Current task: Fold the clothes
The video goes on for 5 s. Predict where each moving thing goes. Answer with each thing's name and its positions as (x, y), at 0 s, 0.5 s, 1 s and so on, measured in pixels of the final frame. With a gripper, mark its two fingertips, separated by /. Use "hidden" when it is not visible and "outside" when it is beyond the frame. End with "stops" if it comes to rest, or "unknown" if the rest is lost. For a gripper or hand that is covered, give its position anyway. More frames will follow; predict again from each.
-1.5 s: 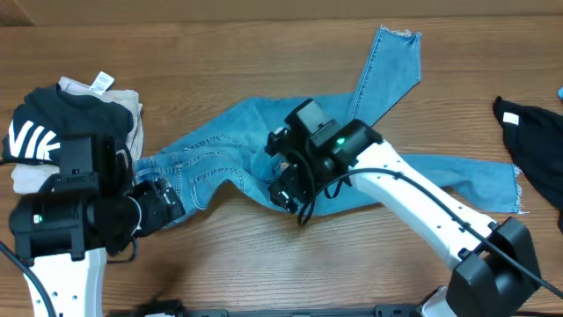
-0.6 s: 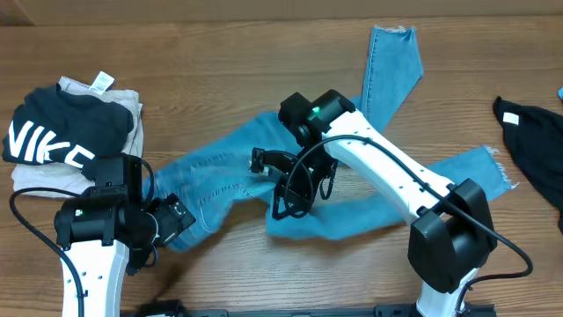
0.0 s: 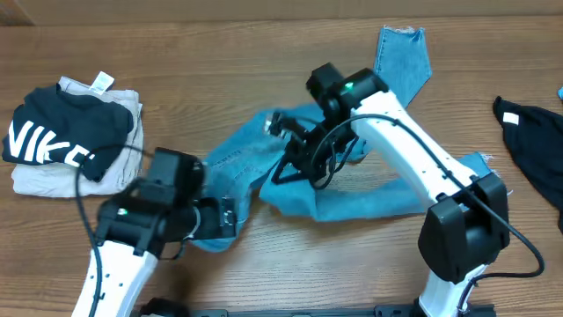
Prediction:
blue jeans: (336, 158) (322, 146) (308, 134) (295, 122) (283, 110) (246, 136) (209, 155) (172, 165) (147, 168) stops
robot's left gripper: (188, 222)/(233, 218) (222, 208)/(262, 224) (221, 184)/(259, 207) (219, 137)/(253, 155) (225, 132)/(241, 138) (195, 116)/(196, 116) (73, 125)/(74, 125) outside outside stops
robot's right gripper: (275, 182)/(275, 181) (270, 140)/(270, 140) (270, 100)/(270, 100) (262, 85)/(262, 85) (252, 77)/(252, 77) (298, 71)/(307, 68) (314, 108)/(349, 98) (289, 148)/(315, 135) (272, 163)/(300, 147) (322, 199)/(348, 198) (335, 212)/(336, 212)

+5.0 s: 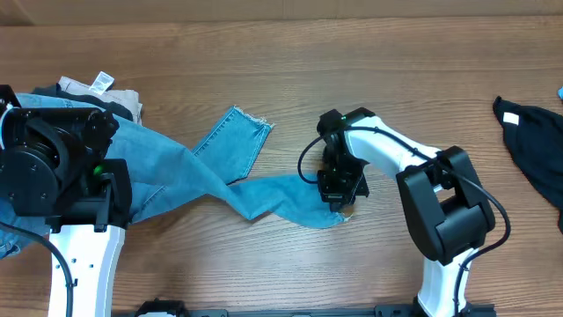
blue jeans: (147, 168) (147, 168) (147, 168) (147, 168) (147, 168) (150, 161) (175, 131) (236, 126) (292, 133) (298, 158) (331, 219)
robot's left gripper: outside outside outside outside outside outside (9, 88)/(18, 86) (161, 58)/(171, 57) (262, 66)/(279, 63) (231, 75)/(283, 83) outside/(25, 58)
robot's right gripper: (335, 212)/(336, 212) (314, 211)/(341, 217) (322, 219)/(323, 219) (327, 183)/(358, 194) (317, 197)/(336, 210) (336, 207)/(336, 207) (507, 112)/(507, 112) (529, 112)/(529, 112) stops

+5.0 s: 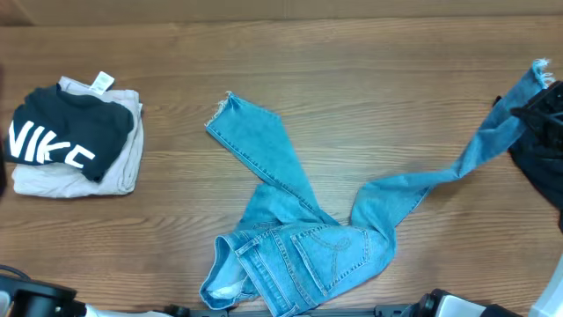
blue jeans: (331, 220) (331, 220) (331, 220) (331, 220) (331, 220) (331, 220) (331, 220) (331, 220) (330, 219) (319, 205) (319, 204)
robot's left gripper: outside/(9, 55) outside/(55, 59) outside/(36, 68) outside outside outside (213, 97)/(266, 116) (245, 158)/(268, 162) (265, 148)/(265, 148) (271, 20)/(285, 21) outside
robot's right gripper: (528, 113)/(528, 114) (528, 114)/(528, 114) (524, 111)/(524, 111) (523, 112)/(523, 112) (523, 112)/(523, 112) (520, 112)/(520, 112) (519, 113)/(519, 113) (519, 114)/(519, 114) (520, 110)/(521, 111) (511, 110)/(527, 128) (353, 91)/(376, 96)

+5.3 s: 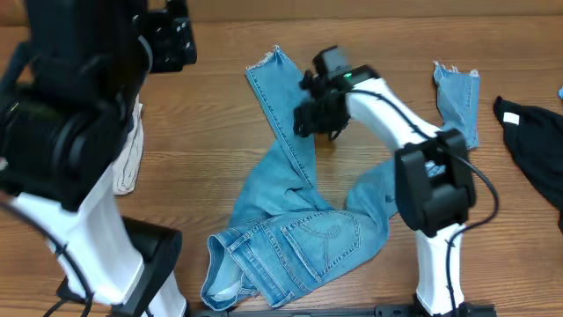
blue jeans: (318, 203) (331, 182) (359, 142) (361, 139) (361, 139) (355, 137) (315, 104) (312, 101) (312, 101) (312, 102) (284, 120)
robot's left gripper: (118, 15)/(180, 11) (116, 23)/(179, 17) (142, 44)/(204, 43) (162, 120)/(209, 115) (201, 158)/(232, 152) (217, 147)/(218, 147) (139, 43)/(181, 44) (149, 121)/(190, 113) (176, 111)/(195, 106) (160, 68)/(161, 67) (120, 107)/(120, 106)
robot's right gripper: (297, 133)/(318, 130) (314, 73)/(314, 73) (430, 12)/(435, 27) (386, 56)/(396, 66) (384, 61)/(396, 69) (386, 63)/(396, 69) (390, 70)/(401, 76) (391, 108)/(410, 119) (391, 114)/(408, 124) (395, 114)/(413, 124) (408, 117)/(427, 131)

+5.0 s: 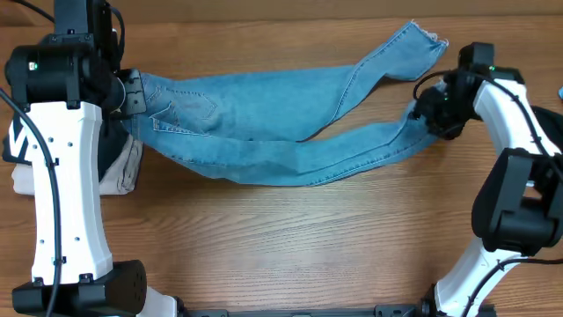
blue jeans: (281, 122) (283, 122) (283, 122) (283, 122) (283, 122) (283, 122) (283, 132) (282, 142) (281, 146) stops
robot's left gripper: (120, 107)/(120, 107) (118, 113)/(119, 113) (117, 114)/(118, 114) (115, 112)/(118, 111) (115, 112)/(119, 111) (115, 109)/(119, 108) (109, 125)/(111, 125) (83, 136)/(112, 129) (102, 105)/(139, 97) (169, 100)/(210, 100) (179, 117)/(217, 117)
robot's right gripper: (407, 115)/(425, 129) (391, 112)/(405, 128) (412, 98)/(426, 114) (426, 91)/(438, 106) (421, 100)/(434, 115) (421, 105)/(424, 107) (486, 60)/(486, 61) (503, 117)/(510, 126) (461, 89)/(469, 101) (340, 84)/(358, 93) (355, 107)/(355, 107)

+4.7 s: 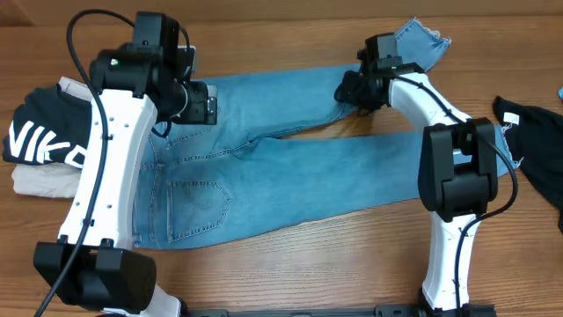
blue jeans: (281, 146) (282, 147) (283, 148) (283, 148) (283, 148) (283, 148) (286, 147) (286, 148) (286, 148) (301, 144) (314, 148)
robot's left gripper: (173, 113)/(213, 113) (186, 124)/(223, 123) (192, 149)/(227, 148) (192, 148)/(227, 147) (193, 150)/(228, 148) stops
robot's right gripper: (340, 94)/(351, 99) (363, 104)/(364, 105) (385, 79)/(392, 86) (334, 70)/(360, 83) (354, 71)/(373, 86) (363, 87)/(374, 96) (393, 94)/(393, 94) (354, 71)/(371, 84) (371, 88)/(372, 88) (402, 77)/(402, 77) (446, 117)/(447, 118)

